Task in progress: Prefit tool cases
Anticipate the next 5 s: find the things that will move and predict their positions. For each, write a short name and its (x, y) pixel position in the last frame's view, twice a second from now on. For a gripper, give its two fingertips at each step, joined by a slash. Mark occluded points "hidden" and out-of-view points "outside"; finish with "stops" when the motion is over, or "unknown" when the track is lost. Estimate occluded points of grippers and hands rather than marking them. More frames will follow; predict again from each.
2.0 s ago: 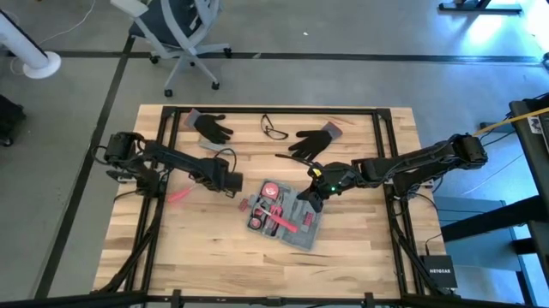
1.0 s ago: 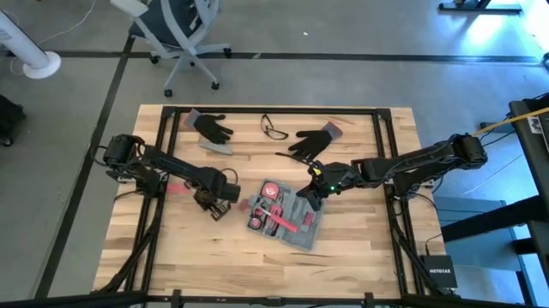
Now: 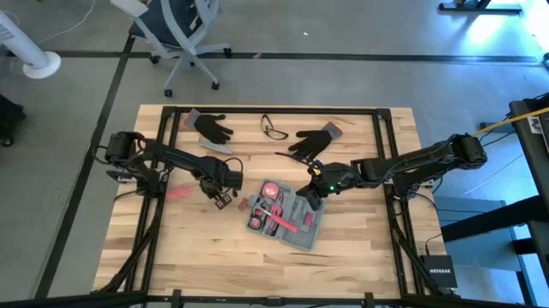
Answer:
robot's left gripper: (212, 191)/(212, 191) (212, 185)/(212, 185) (211, 179)/(211, 179) (209, 180)/(209, 180) (210, 185)/(210, 185) (207, 183)/(207, 183) (207, 179)/(207, 179) (207, 175)/(207, 175) (206, 174)/(206, 174) (204, 178)/(204, 178) (202, 176)/(202, 176)

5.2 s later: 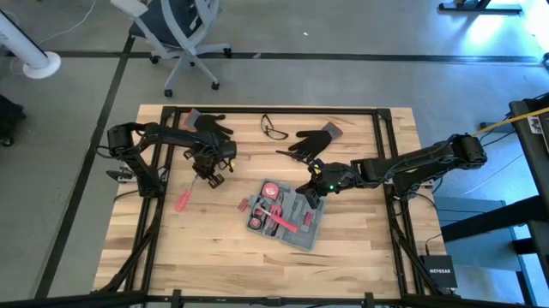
small pink bit holder: (244, 204) (244, 204) (244, 204) hidden hidden hidden hidden hidden (208, 200) hidden hidden
robot's left gripper: (202, 176)/(202, 176) (220, 173)/(220, 173) (237, 200)/(239, 202) (243, 206)/(243, 206) (245, 205)/(245, 205) (236, 206)/(236, 206) (208, 200)/(208, 200) (221, 199)/(221, 199) (217, 199)/(217, 199) (214, 201)/(214, 201) (211, 198)/(211, 198)

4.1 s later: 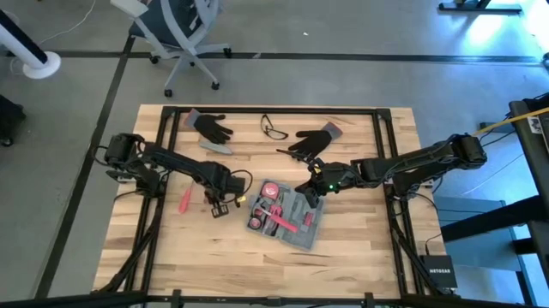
small pink bit holder: (208, 198) hidden hidden hidden (202, 199) (201, 199) (197, 198) stops
robot's left gripper: (216, 199)/(216, 199) (212, 201)/(212, 201) (211, 198)/(211, 198) (207, 193)/(207, 193) (209, 198)/(209, 198) (201, 202)/(201, 202) (205, 200)/(205, 200) (206, 193)/(206, 193) (208, 193)/(208, 193) (205, 194)/(205, 194) (202, 192)/(202, 192)

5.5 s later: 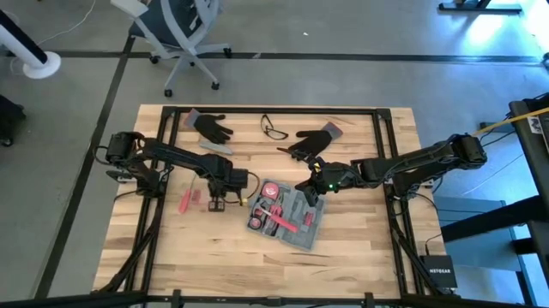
pink-handled hammer: (276, 218) (279, 218) (282, 219) (285, 219) (301, 218) (302, 219) (302, 218) stops
open grey tool case: (285, 215) (287, 214) (289, 214) (292, 214) (306, 211) stops
robot's left gripper: (221, 193)/(221, 193) (247, 201)/(247, 201) (243, 220)/(243, 220) (256, 223)/(256, 223) (265, 222)/(265, 222) (251, 230)/(251, 230) (246, 236)/(246, 236) (249, 227)/(249, 227) (235, 185)/(235, 185) (237, 193)/(237, 193) (237, 195)/(237, 195)
robot's right gripper: (296, 186)/(296, 186) (297, 204)/(297, 204) (285, 204)/(285, 204) (295, 203)/(295, 203) (298, 209)/(299, 206) (288, 219)/(289, 210) (290, 217)/(290, 212) (291, 215)/(291, 215) (286, 210)/(286, 210) (285, 219)/(286, 209) (287, 217)/(288, 209)

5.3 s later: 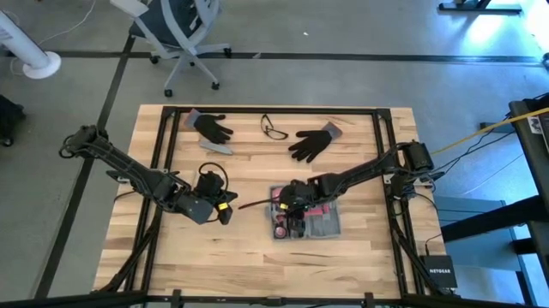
pink-handled hammer: (304, 212) (306, 211) (292, 206) (276, 198) (260, 190) (256, 190) (256, 190) (256, 190) (256, 191) (250, 197) (240, 207)
robot's left gripper: (237, 195)/(237, 195) (237, 194)/(237, 194) (235, 198)/(235, 198) (225, 202)/(225, 202) (226, 197)/(226, 197) (226, 197)/(226, 197) (226, 192)/(226, 192) (251, 183)/(251, 183) (264, 180)/(264, 180) (264, 197)/(264, 197) (248, 204)/(248, 204)
robot's right gripper: (287, 216)/(287, 210) (293, 215)/(293, 214) (278, 204)/(278, 203) (252, 167)/(253, 167) (249, 178)/(249, 178) (249, 181)/(253, 181) (253, 161)/(257, 159) (274, 148)/(274, 148) (296, 156)/(296, 156) stops

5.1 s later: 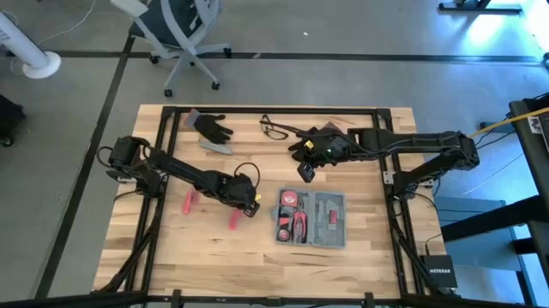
pink-handled hammer: (238, 209) (236, 209) (233, 206) (221, 204) (220, 201) (216, 194) stops
robot's left gripper: (247, 202)/(247, 202) (245, 194)/(245, 194) (241, 195)/(241, 195) (230, 194)/(230, 194) (234, 187)/(234, 187) (236, 183)/(236, 183) (243, 173)/(243, 173) (240, 163)/(240, 163) (241, 169)/(241, 169) (241, 172)/(241, 172) (241, 173)/(241, 173)

